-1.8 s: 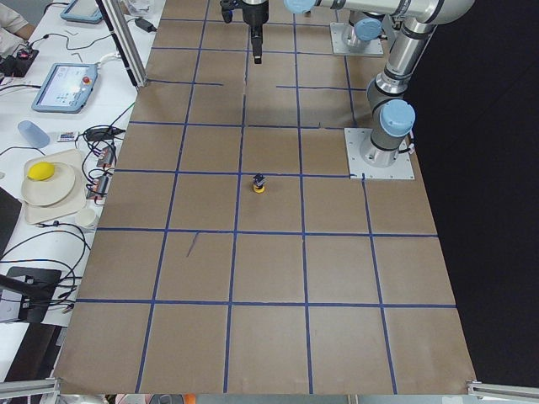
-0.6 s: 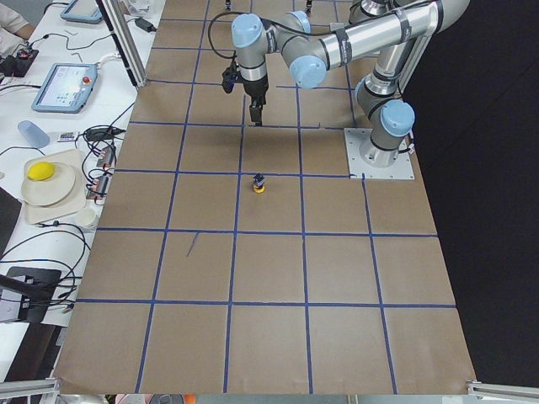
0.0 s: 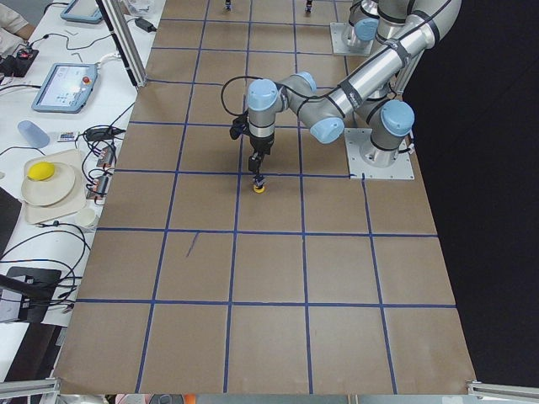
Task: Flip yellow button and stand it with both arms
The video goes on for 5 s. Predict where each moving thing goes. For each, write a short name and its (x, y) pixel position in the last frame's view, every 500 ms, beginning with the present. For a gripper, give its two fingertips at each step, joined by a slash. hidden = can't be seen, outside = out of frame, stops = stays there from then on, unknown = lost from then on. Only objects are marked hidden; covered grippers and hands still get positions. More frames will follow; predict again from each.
yellow push button with black body: (259, 183) (259, 183) (259, 183) (259, 183) (258, 161) (257, 134) (256, 110) hidden hidden hidden hidden
robot's left gripper: (257, 174)/(267, 156) (254, 187)/(268, 171) (251, 191)/(266, 176) (252, 190)/(264, 179) (254, 187)/(261, 181) (252, 161)/(259, 154) (255, 107)/(260, 98) (266, 51)/(268, 41) (268, 6)/outside outside outside

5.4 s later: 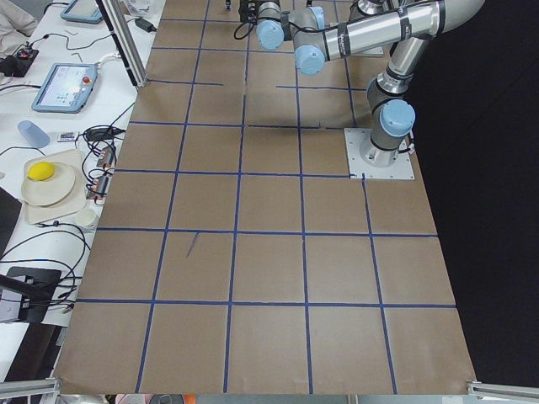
robot's left gripper: outside outside outside outside outside outside (268, 4)/outside (262, 38)/(261, 13) (246, 78)/(248, 55) (240, 84)/(243, 66) (249, 70)/(252, 53)

